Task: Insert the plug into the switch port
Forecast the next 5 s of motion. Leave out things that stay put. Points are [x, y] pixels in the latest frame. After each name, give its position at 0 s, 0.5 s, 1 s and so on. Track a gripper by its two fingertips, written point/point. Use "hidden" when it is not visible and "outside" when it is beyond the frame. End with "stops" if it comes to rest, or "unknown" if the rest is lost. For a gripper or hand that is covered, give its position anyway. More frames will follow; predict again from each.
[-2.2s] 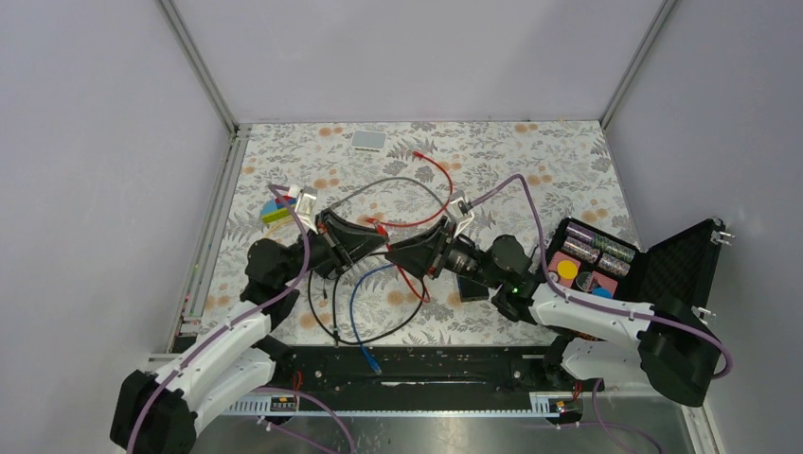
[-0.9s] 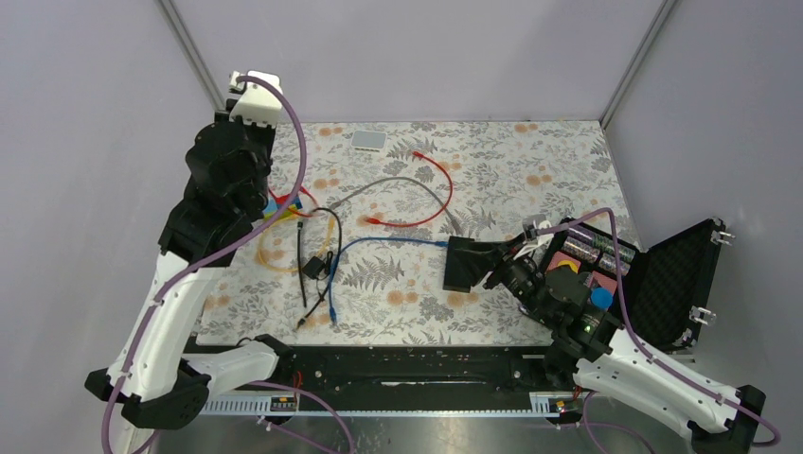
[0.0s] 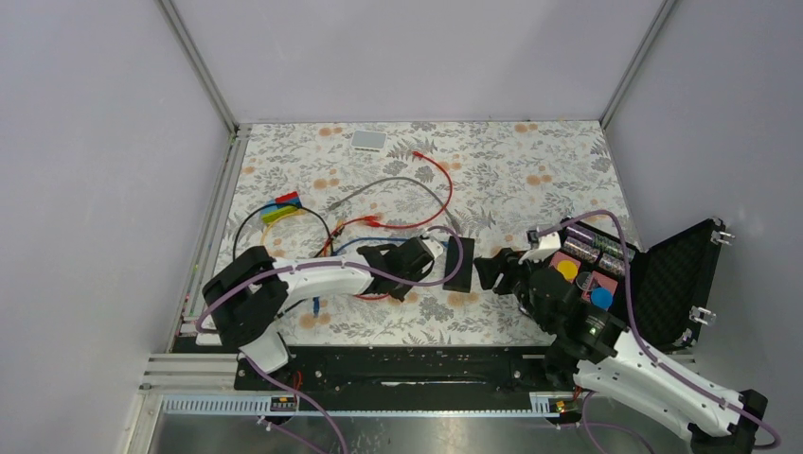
blue ethernet cable: [363, 260] [363, 260] [363, 260] [363, 260] [363, 260] [363, 260] [363, 260] [363, 260] [363, 260] [359, 268] [351, 286]
red ethernet cable: [350, 261] [350, 261] [350, 261] [350, 261] [349, 261] [349, 262] [350, 263] [351, 258] [353, 249] [355, 244] [357, 244]
robot's left gripper: [399, 285]/[401, 287] [407, 288]/[411, 293] [406, 291]/[412, 297] [399, 291]/[408, 299] [397, 291]/[409, 302] [396, 291]/[404, 297] [399, 289]/[400, 289] [393, 272]/[394, 272] [397, 272]/[398, 272] [405, 276]/[405, 277] [410, 281]/[410, 282]
robot's right gripper: [476, 258]/[494, 256] [481, 256]/[499, 255] [479, 257]/[497, 256] [477, 257]/[495, 256] [477, 257]/[494, 255] [477, 257]/[494, 256] [469, 265]/[492, 264] [470, 258]/[496, 261] [470, 251]/[489, 256] [461, 241]/[478, 245] [451, 238]/[466, 240]

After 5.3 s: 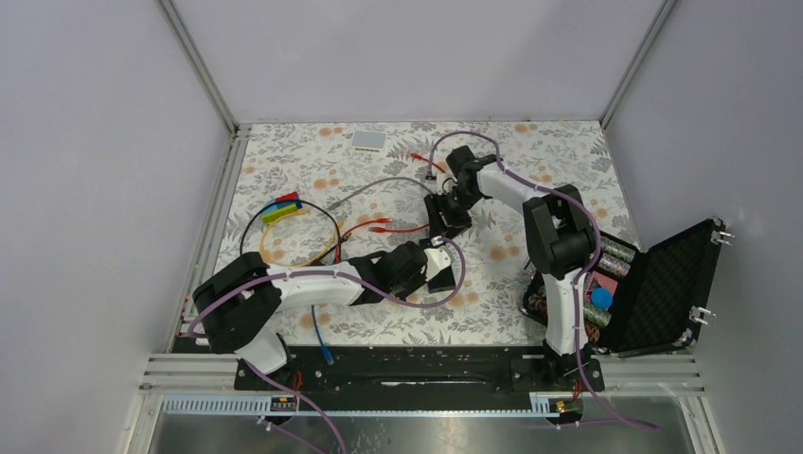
robot's left gripper: [412, 281]/[412, 282] [402, 275]/[402, 276] [402, 266]/[402, 267] [400, 270]/[401, 270] [401, 267]/[402, 268] stops

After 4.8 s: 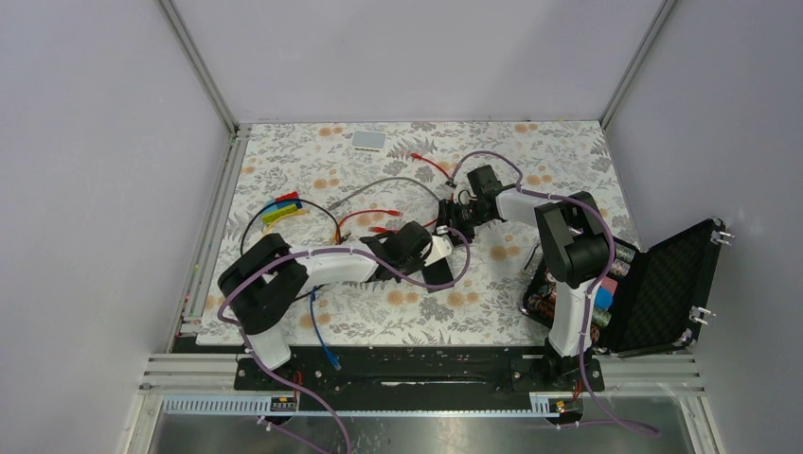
black network switch: [434, 265] [435, 265] [435, 264] [434, 263] [434, 262] [432, 261] [431, 262] [423, 272] [416, 280] [414, 284] [412, 287]
blue ethernet cable: [348, 299] [345, 300] [343, 303] [341, 307] [340, 310] [339, 311] [338, 311] [332, 316] [326, 320] stops
red ethernet cable: [361, 237] [363, 242] [366, 250] [369, 255] [370, 257] [369, 257] [368, 258] [362, 263] [357, 267] stops
robot's left gripper: [403, 263]/[404, 264] [405, 266]/[406, 267] [408, 271]/[409, 271] [411, 273]/[411, 274] [412, 273]/[413, 274] [412, 273]/[412, 273] [410, 272]/[410, 272] [419, 262]/[420, 263] [438, 231]/[439, 231] [392, 250]/[402, 263] [374, 282]/[380, 292]
robot's right gripper: [429, 246]/[440, 249] [430, 247]/[440, 249] [428, 243]/[438, 247] [429, 242]/[438, 247] [430, 240]/[438, 246] [430, 241]/[437, 246] [427, 242]/[434, 246] [423, 247]/[430, 250] [414, 263]/[420, 266] [433, 263]/[442, 267] [439, 267]/[449, 271]

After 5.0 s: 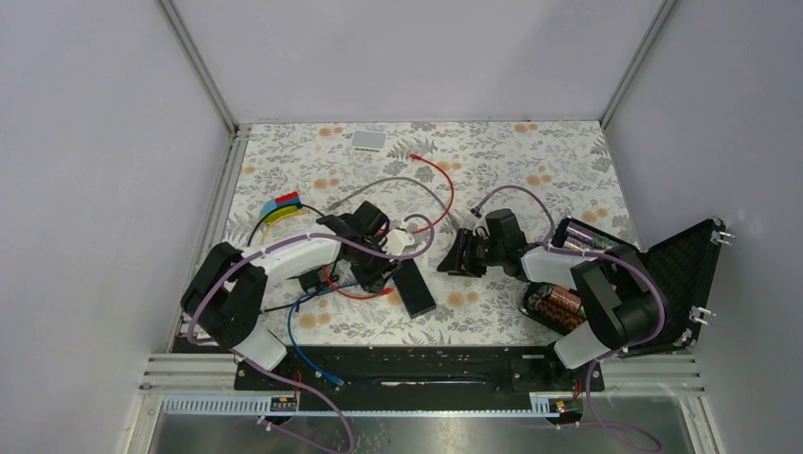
robot's right gripper: [439, 267]/[449, 270] [441, 267]/[452, 270] [445, 266]/[456, 269] [445, 268]/[455, 271] [441, 271]/[452, 275] [432, 266]/[442, 270] [425, 265]/[433, 269] [423, 267]/[431, 270] [423, 267]/[431, 271] [418, 269]/[426, 273] [416, 268]/[424, 272]

